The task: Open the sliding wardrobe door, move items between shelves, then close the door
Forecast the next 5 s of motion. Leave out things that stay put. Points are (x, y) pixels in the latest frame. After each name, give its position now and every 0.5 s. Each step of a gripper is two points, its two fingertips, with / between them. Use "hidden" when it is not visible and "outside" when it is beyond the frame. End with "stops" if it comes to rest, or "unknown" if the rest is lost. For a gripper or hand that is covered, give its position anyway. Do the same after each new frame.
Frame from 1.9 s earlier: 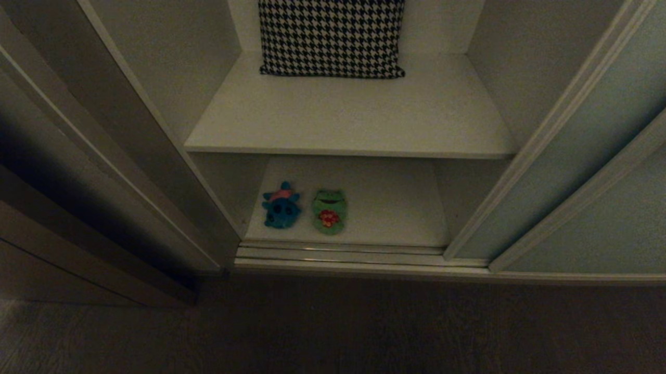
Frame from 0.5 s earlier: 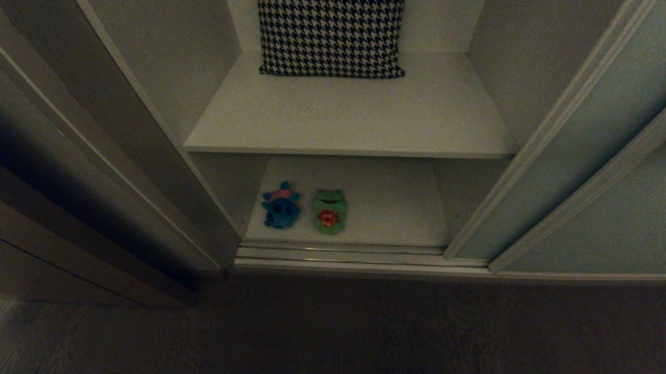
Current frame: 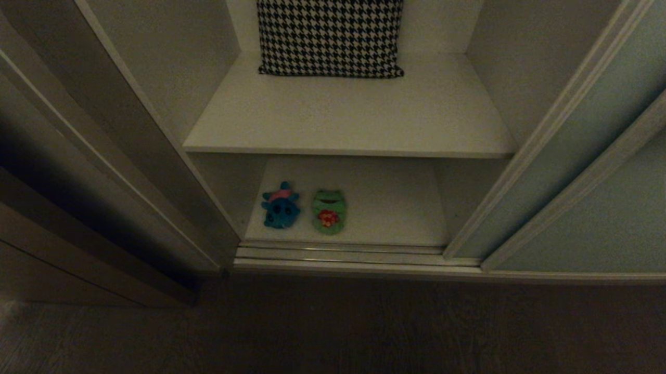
frosted green sliding wardrobe door: (606, 213) (596, 189) (579, 163) (563, 152) (549, 146) (542, 145) (543, 144) (545, 145) (546, 145) (542, 144) (530, 142)
robot's right gripper: outside (615, 110)/(616, 110) (619, 128)/(620, 128) outside outside (641, 79)/(642, 79) (549, 35)/(550, 34) (503, 40)/(504, 40) (474, 51)/(476, 51) (465, 49)/(466, 49) (425, 45)/(426, 45)

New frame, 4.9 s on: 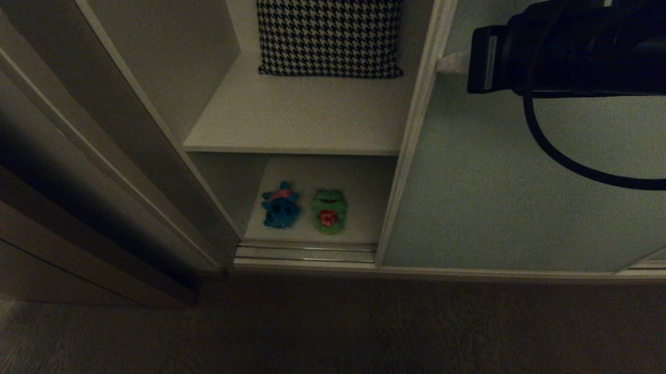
frosted green sliding wardrobe door: (534, 142) (507, 136) (484, 131) (466, 127) (454, 125) (448, 125) (446, 125) (446, 125) (446, 125) (443, 124) (430, 122)
robot's right gripper: (432, 46)/(433, 46) (416, 53)/(417, 53) (574, 93)/(575, 93) outside outside outside outside outside outside outside outside

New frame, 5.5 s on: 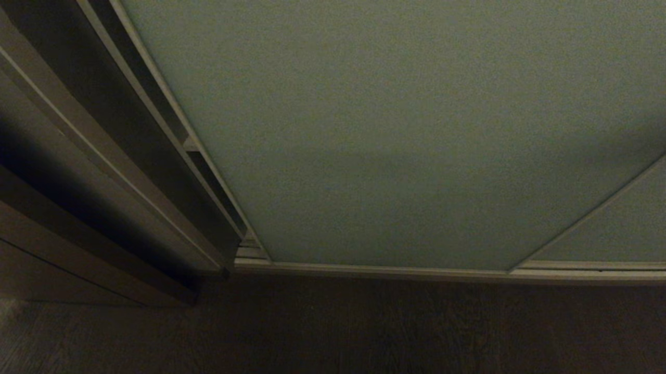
frosted green sliding wardrobe door: (409, 119) (389, 117) (376, 116) (367, 115) stops

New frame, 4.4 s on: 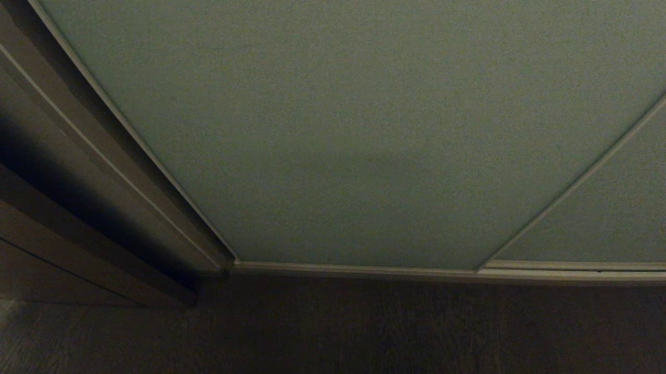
frosted green sliding wardrobe door: (367, 115) (367, 115) (367, 115) (367, 115) (367, 115) (367, 115) (367, 115) (367, 115) (368, 115) (371, 115) (384, 117)

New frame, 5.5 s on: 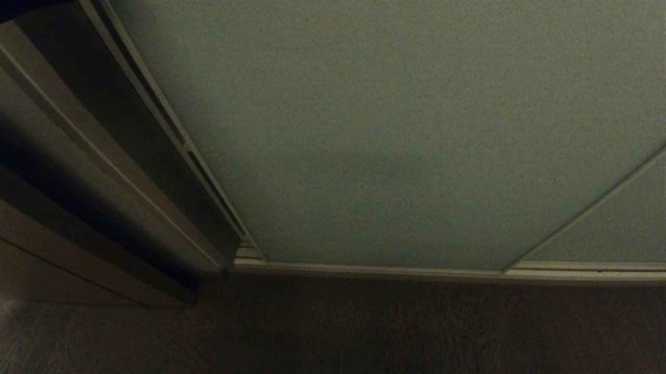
frosted green sliding wardrobe door: (403, 119) (437, 124) (470, 128) (495, 133) (516, 138) (532, 142) (546, 145) (556, 149) (563, 152) (569, 155) (579, 159)
robot's left gripper: outside outside outside outside (90, 16)/(91, 16) outside outside outside outside outside outside

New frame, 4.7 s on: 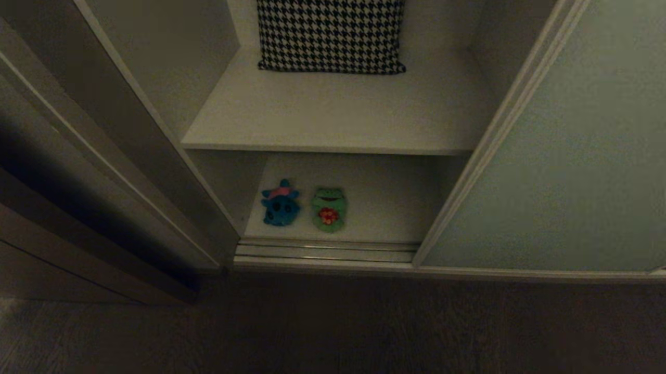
frosted green sliding wardrobe door: (572, 157) (584, 161) (592, 170) (593, 179) stops
blue and pink plush toy: (280, 205) (276, 188) (271, 169) (265, 149) (256, 128) (253, 122) stops
robot's left gripper: outside outside outside outside outside outside outside (91, 317)/(92, 317) (197, 222)/(197, 223) (222, 157)/(223, 157) (215, 142)/(238, 138)

